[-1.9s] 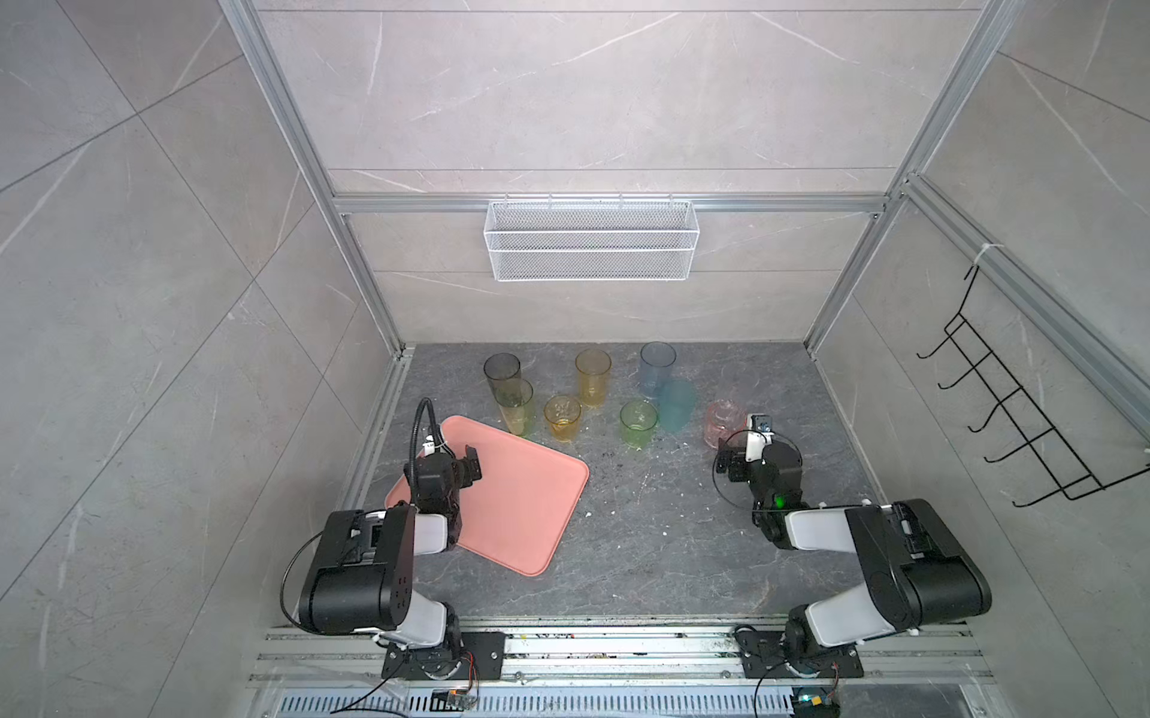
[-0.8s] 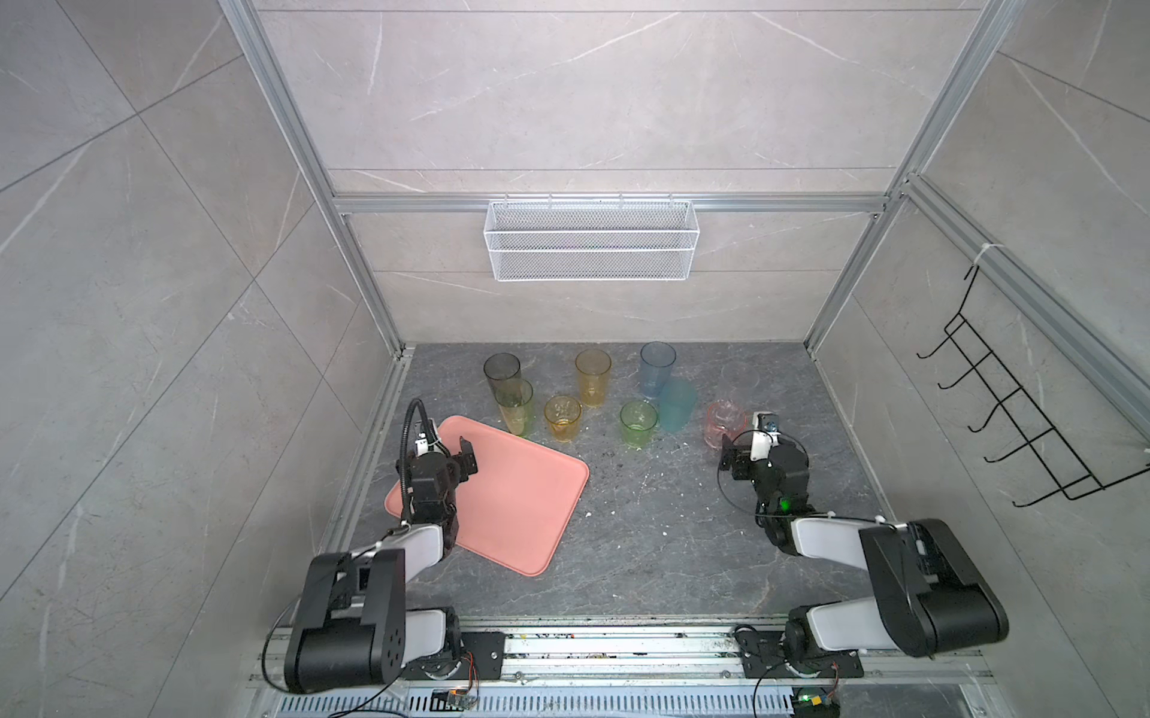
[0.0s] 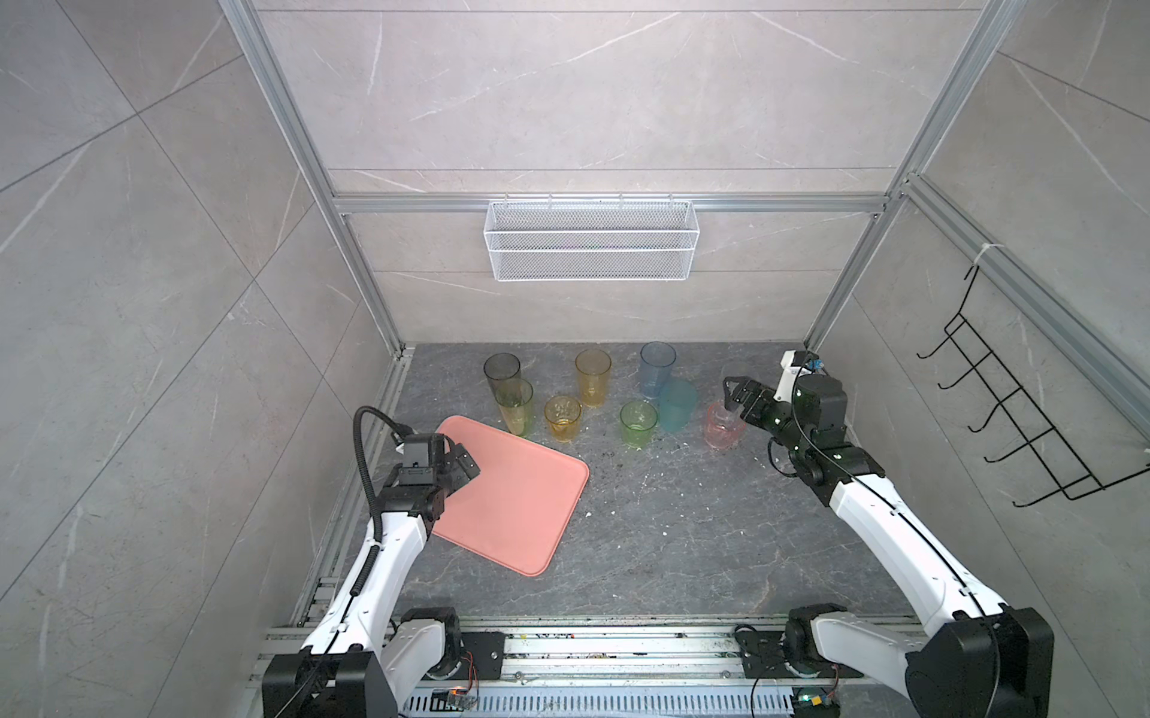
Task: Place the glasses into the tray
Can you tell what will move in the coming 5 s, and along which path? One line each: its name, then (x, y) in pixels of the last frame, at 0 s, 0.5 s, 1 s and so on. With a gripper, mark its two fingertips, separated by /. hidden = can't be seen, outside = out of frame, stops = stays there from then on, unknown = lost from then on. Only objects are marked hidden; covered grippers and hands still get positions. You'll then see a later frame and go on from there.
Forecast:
pink tray: (491, 492) (491, 492) (491, 492) (491, 492) (491, 492) (483, 508) (497, 518) (525, 517) (541, 515) stops
robot's left gripper: (426, 488)/(466, 459) (500, 500)/(543, 492) (548, 514)/(582, 517) (559, 527)/(577, 527) (560, 533)/(568, 533) (569, 532)/(571, 532) (585, 532)/(587, 532) (626, 527)/(629, 526) (628, 525)/(643, 523) (551, 501)/(567, 496) (508, 496)/(527, 489)
robot's right gripper: (725, 381)/(760, 397) (658, 417)/(693, 420) (635, 434)/(675, 428) (642, 431)/(683, 427) (646, 429)/(688, 426) (653, 424)/(696, 422) (666, 420)/(711, 422) (675, 417)/(720, 423) (668, 422)/(713, 425) (656, 455)/(693, 456) (627, 502)/(653, 500)

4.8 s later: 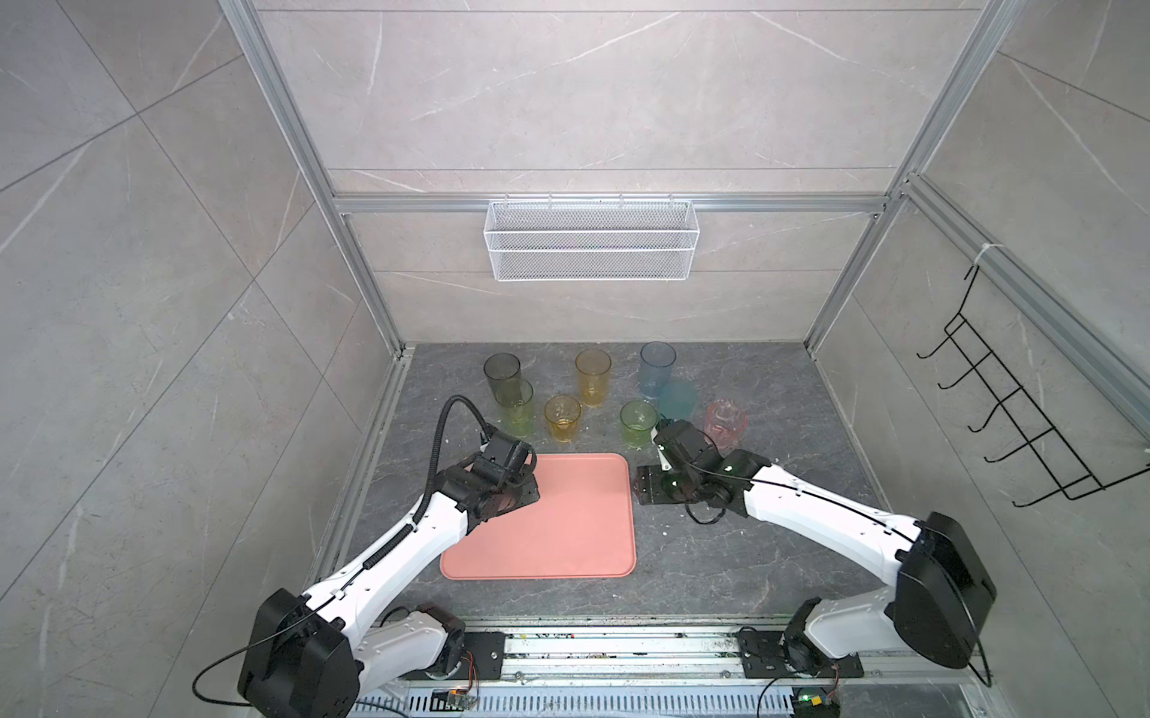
pink tray: (541, 515) (541, 515) (541, 515) (545, 516) (572, 520) (611, 517) stops
robot's left gripper: (514, 494)/(532, 487) (507, 497)/(526, 490) (504, 497)/(524, 490) (504, 497)/(524, 490) (504, 498)/(524, 490) (502, 497)/(522, 490) (497, 478)/(519, 470) (467, 420)/(495, 407) (464, 382)/(490, 369) (472, 374)/(495, 361) (478, 375)/(500, 363)
robot's right gripper: (633, 487)/(664, 486) (627, 511)/(643, 509) (627, 513)/(638, 512) (629, 513)/(633, 513) (662, 516)/(664, 516) (699, 516)/(702, 516) (693, 514)/(706, 514) (680, 456)/(700, 456) (665, 410)/(686, 408) (651, 430)/(671, 427) (635, 440)/(654, 437)

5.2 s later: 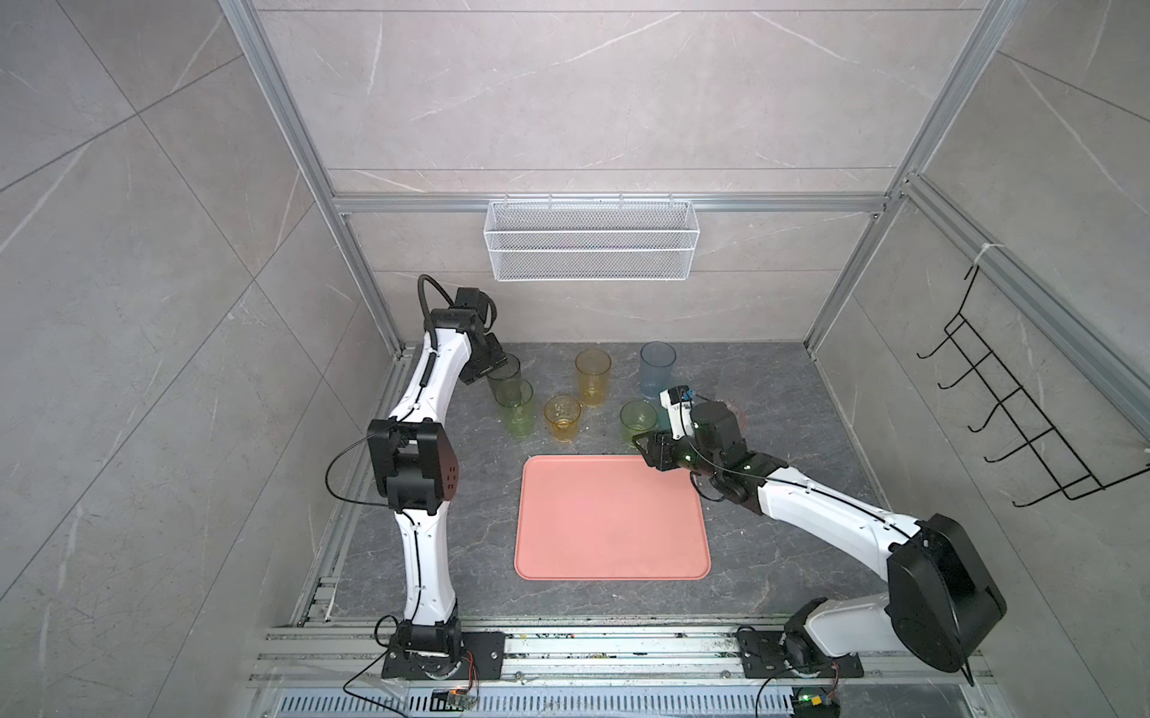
tall dark grey glass: (505, 379) (505, 379) (505, 379) (500, 377) (486, 383) (462, 398) (458, 420) (482, 454) (523, 461) (536, 457) (539, 455)
robot's left gripper: (478, 377)/(498, 365) (482, 381)/(493, 374) (484, 378)/(490, 375) (482, 377)/(484, 376) (466, 381)/(467, 380) (441, 394)/(442, 393) (434, 420)/(436, 419) (457, 453)/(459, 452) (501, 455)/(503, 454) (515, 447)/(517, 447) (519, 446)/(521, 446)

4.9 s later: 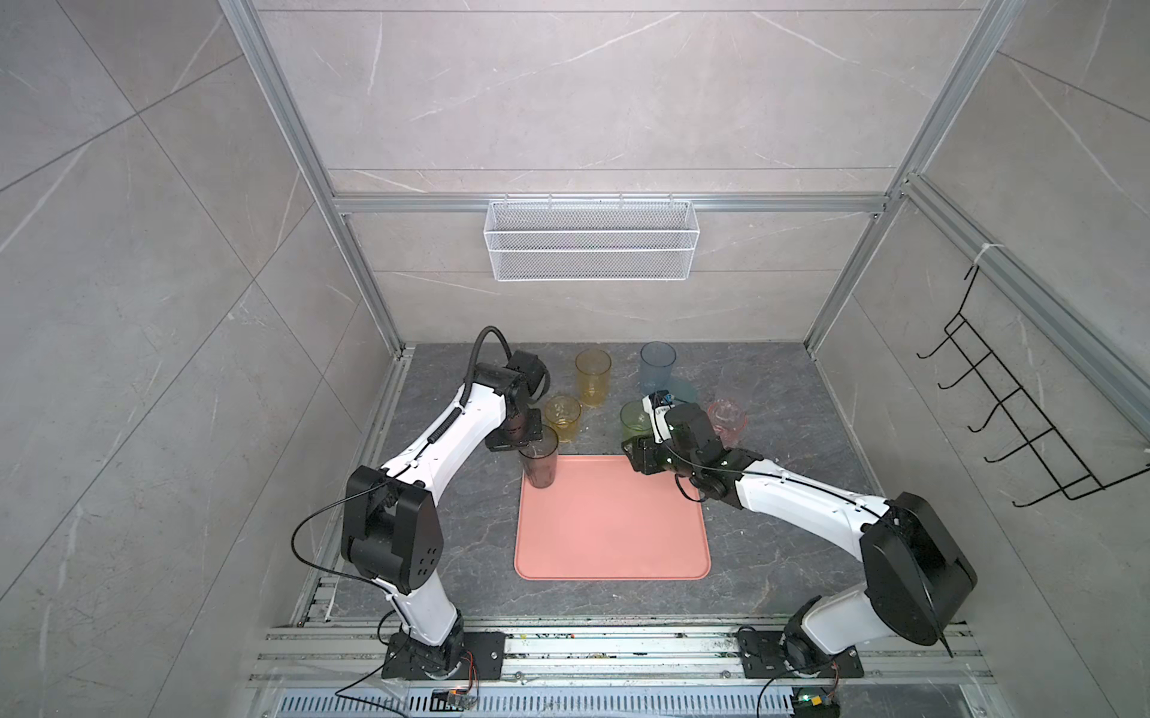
robot's left gripper: (518, 446)/(520, 446) (521, 444)/(522, 444) (517, 445)/(529, 444) (505, 429)/(532, 424) (484, 407)/(517, 399) (477, 402)/(507, 392) (487, 401)/(514, 392) (492, 404)/(511, 397) (499, 400)/(509, 396) stops
robot's right gripper: (622, 446)/(644, 442) (622, 446)/(644, 442) (622, 446)/(644, 442) (620, 446)/(646, 441) (622, 444)/(656, 437) (627, 443)/(666, 435) (634, 437)/(674, 431) stops

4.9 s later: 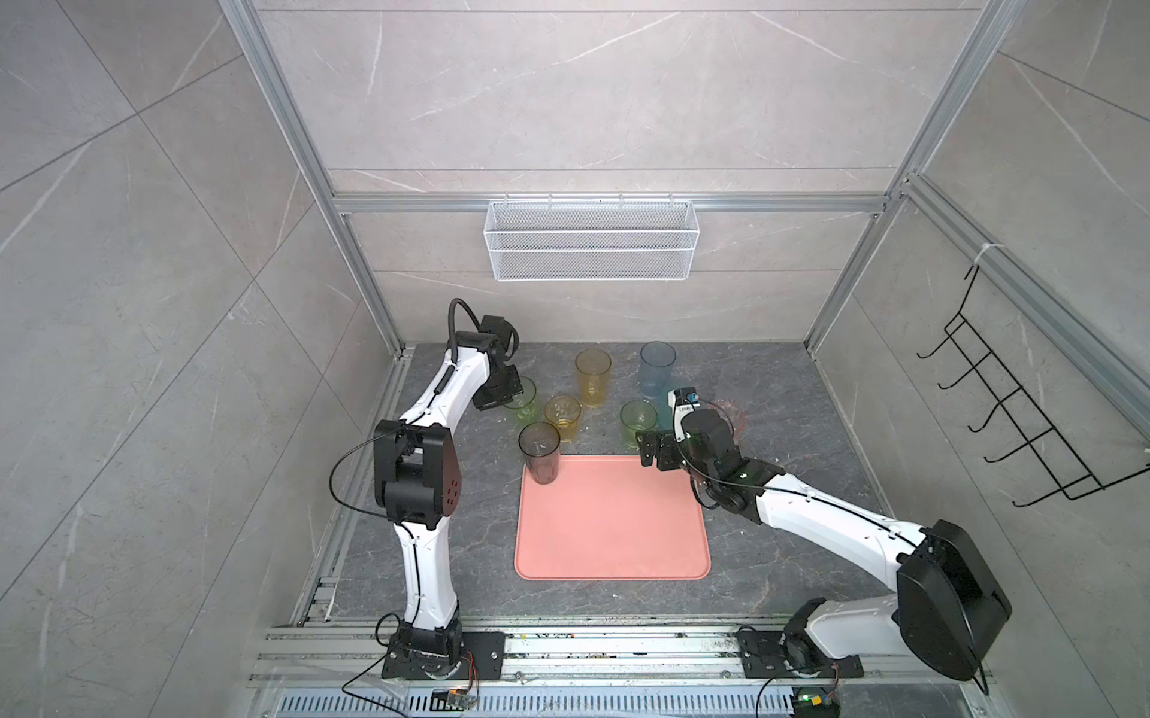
tall green glass: (521, 400) (504, 409) (487, 418) (478, 438) (481, 474) (505, 490) (526, 491) (535, 491) stops
robot's left gripper: (503, 403)/(505, 402) (491, 402)/(494, 401) (465, 405)/(467, 404) (443, 442)/(446, 441) (453, 477)/(456, 477) (486, 491)/(489, 491) (504, 487)/(507, 487) (514, 485)/(517, 485) (517, 486)/(520, 486) (521, 489)/(523, 489) (519, 490)/(529, 490)

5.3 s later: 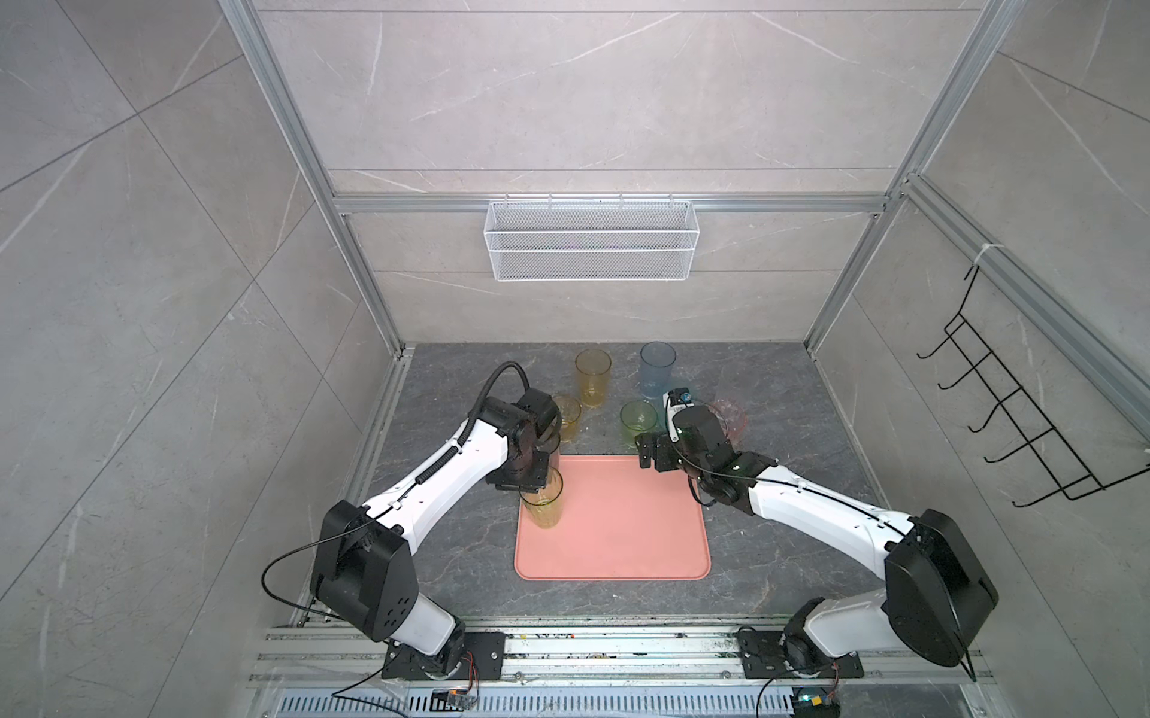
robot's left gripper: (516, 487)/(532, 488) (508, 455)/(532, 456) (516, 409)/(544, 410) (537, 383)/(563, 382) (557, 370)/(582, 368) (559, 369)/(582, 362) (571, 367)/(588, 358) (577, 369)/(587, 364) (578, 369)/(583, 367) (578, 368)/(579, 367) (561, 372)/(563, 372)

